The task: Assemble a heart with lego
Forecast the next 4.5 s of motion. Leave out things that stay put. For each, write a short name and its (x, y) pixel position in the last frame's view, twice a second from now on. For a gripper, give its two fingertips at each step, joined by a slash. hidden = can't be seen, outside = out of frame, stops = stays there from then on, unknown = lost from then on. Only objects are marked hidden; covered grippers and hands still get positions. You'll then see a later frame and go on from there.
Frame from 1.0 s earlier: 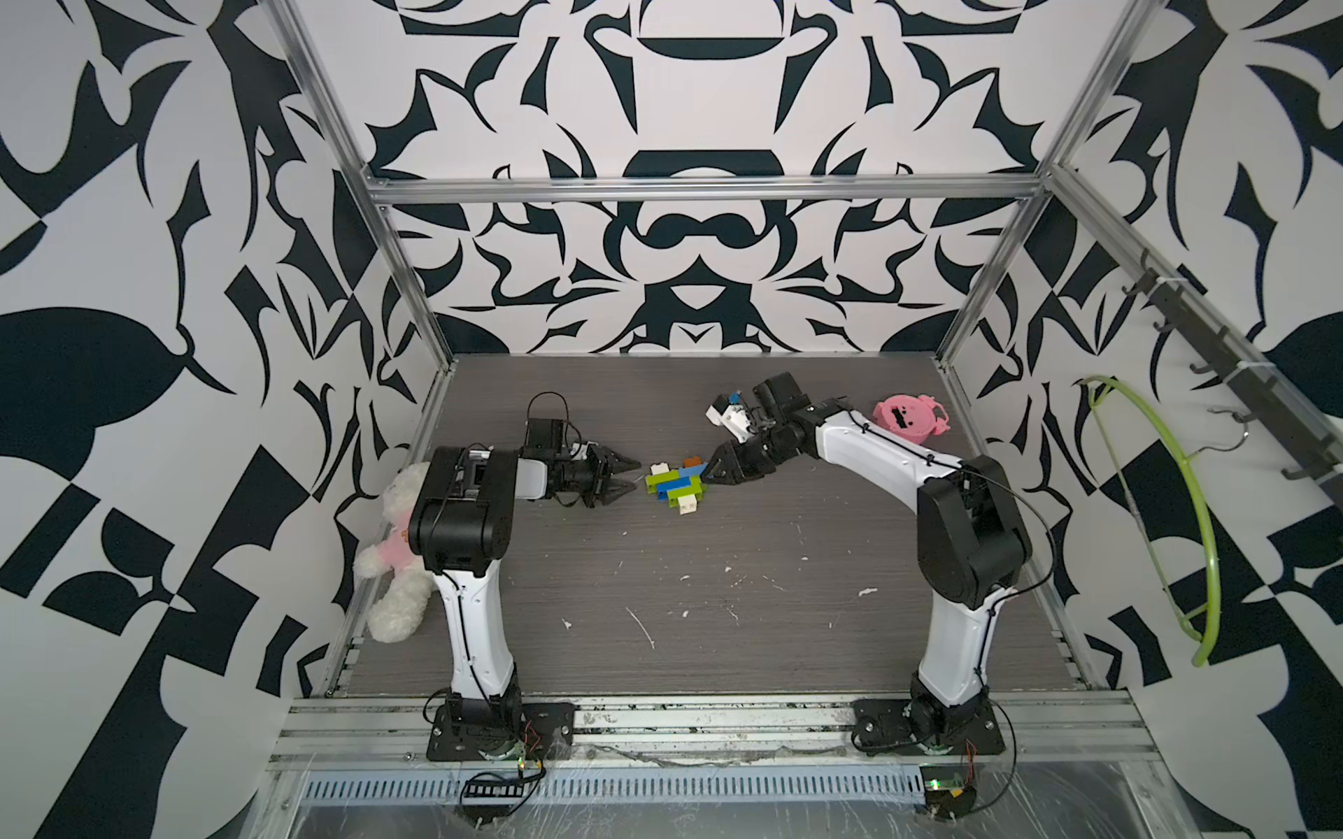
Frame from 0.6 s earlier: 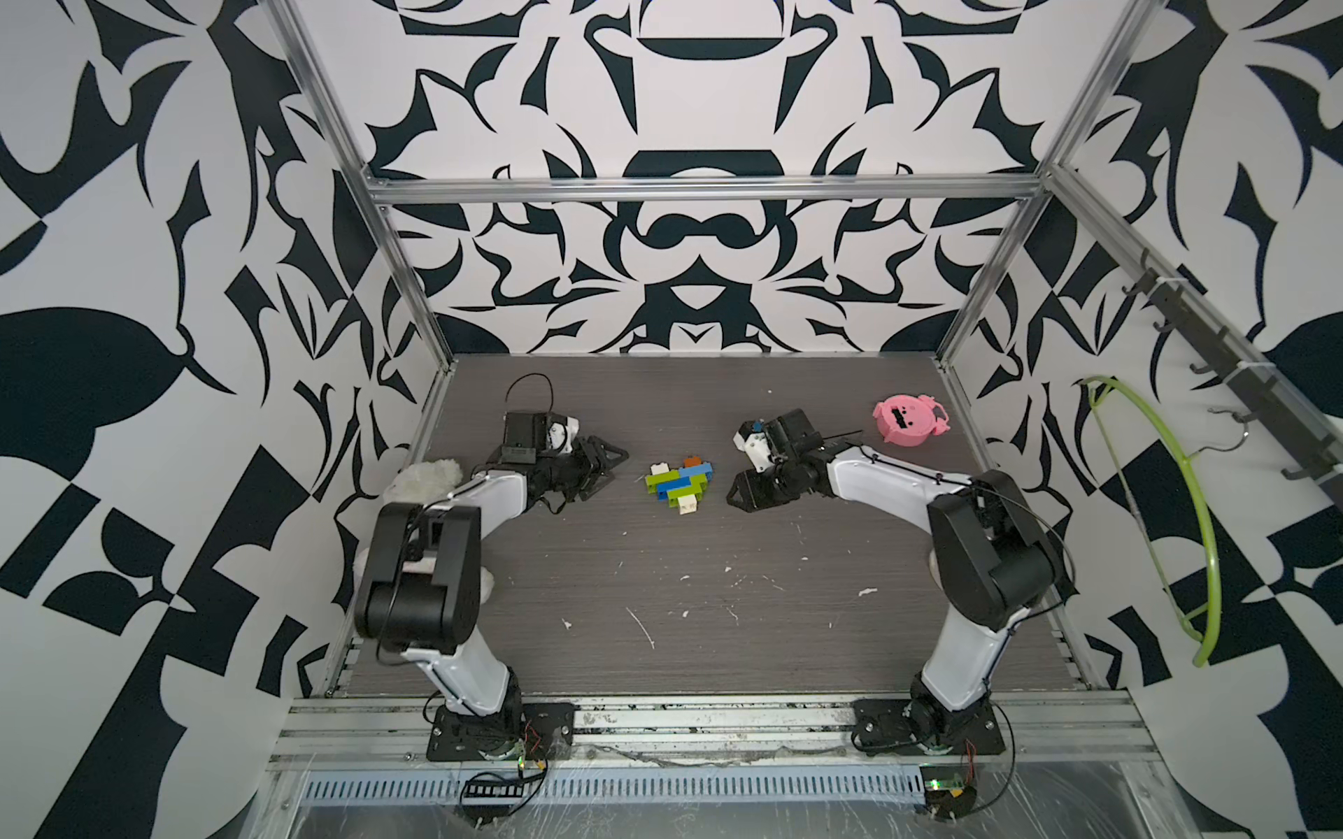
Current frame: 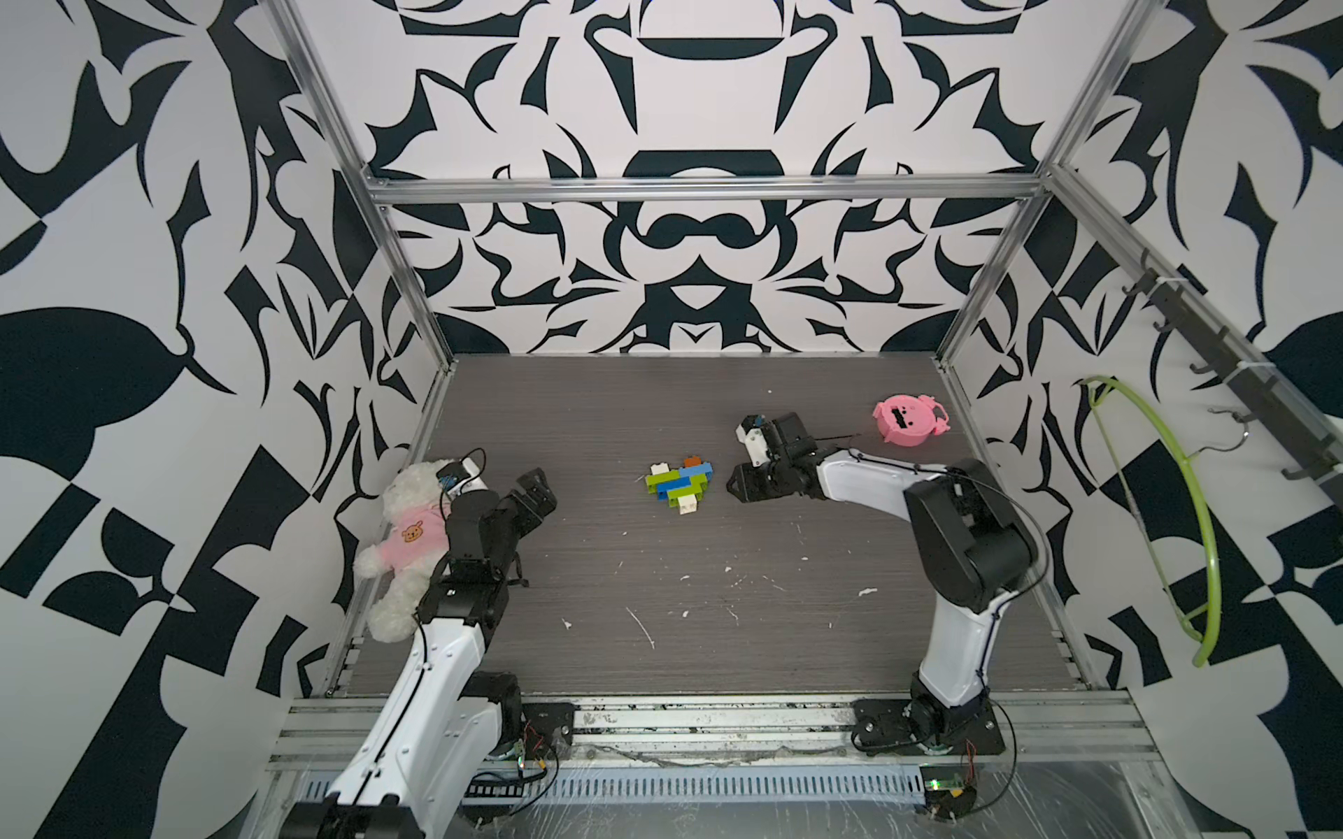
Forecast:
multicolored lego assembly: (678, 482) (661, 481) (648, 482) stops
right gripper: (726, 485)/(739, 499) (703, 457)/(713, 473) (757, 471)/(771, 498) (829, 499)/(839, 537) (839, 490)/(844, 527) stops

